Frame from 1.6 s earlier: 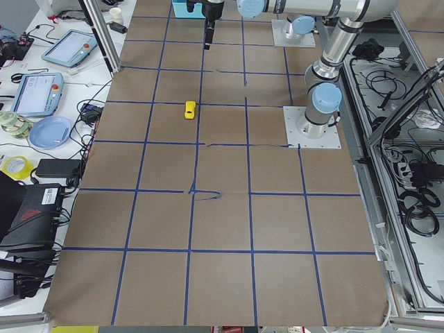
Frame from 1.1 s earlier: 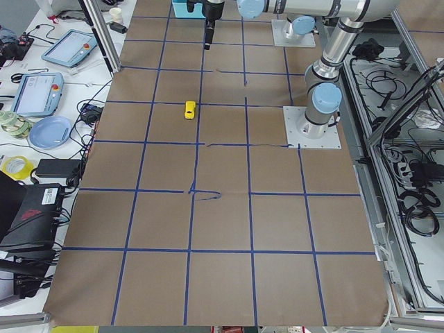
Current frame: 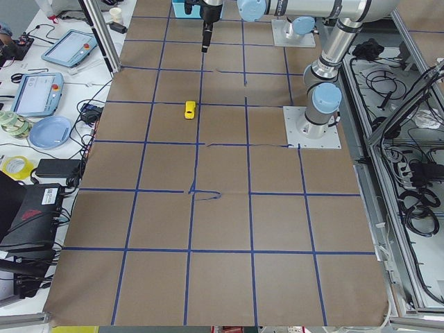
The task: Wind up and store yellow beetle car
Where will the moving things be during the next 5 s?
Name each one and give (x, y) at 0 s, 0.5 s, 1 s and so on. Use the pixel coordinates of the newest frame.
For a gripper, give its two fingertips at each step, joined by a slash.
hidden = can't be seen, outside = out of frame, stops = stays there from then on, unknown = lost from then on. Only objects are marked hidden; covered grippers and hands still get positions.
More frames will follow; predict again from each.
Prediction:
robot's left gripper: (204, 52)/(205, 39) (204, 53)/(205, 39) (204, 53)/(205, 39) (204, 54)/(205, 41) (199, 61)/(209, 50) (198, 80)/(214, 72) (184, 93)/(203, 90) (180, 100)/(198, 101) (183, 104)/(200, 105) (181, 107)/(198, 107) (183, 108)/(197, 108)

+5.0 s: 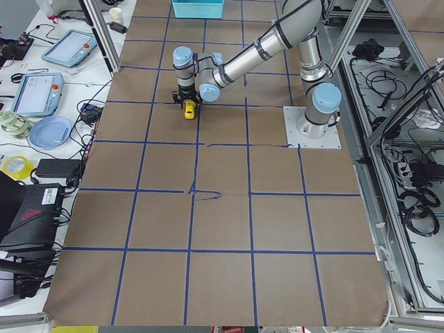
yellow beetle toy car: (190, 110) (189, 110) (188, 114) (187, 123) (186, 132) (188, 120) (191, 99) (194, 67) (196, 42) hidden hidden
robot's left gripper: (183, 108)/(197, 108) (185, 109)/(196, 109) (186, 114)/(194, 114) (184, 124)/(193, 124) (183, 132)/(192, 133) (182, 133)/(192, 133) (178, 128)/(193, 129) (179, 101)/(194, 99) (185, 73)/(200, 68) (193, 54)/(203, 45) (202, 46)/(208, 34)

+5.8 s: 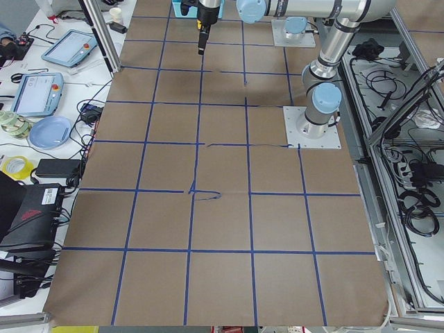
yellow beetle toy car: (201, 24) (201, 24) (201, 24) (200, 22) (198, 20) (197, 17) (194, 7) hidden hidden hidden hidden
robot's right gripper: (208, 5)/(196, 0) (209, 16)/(196, 13) (211, 22)/(198, 20) (212, 25)/(199, 24) (209, 26)/(200, 25) (202, 20)/(195, 19) (198, 10)/(190, 8) outside outside outside outside

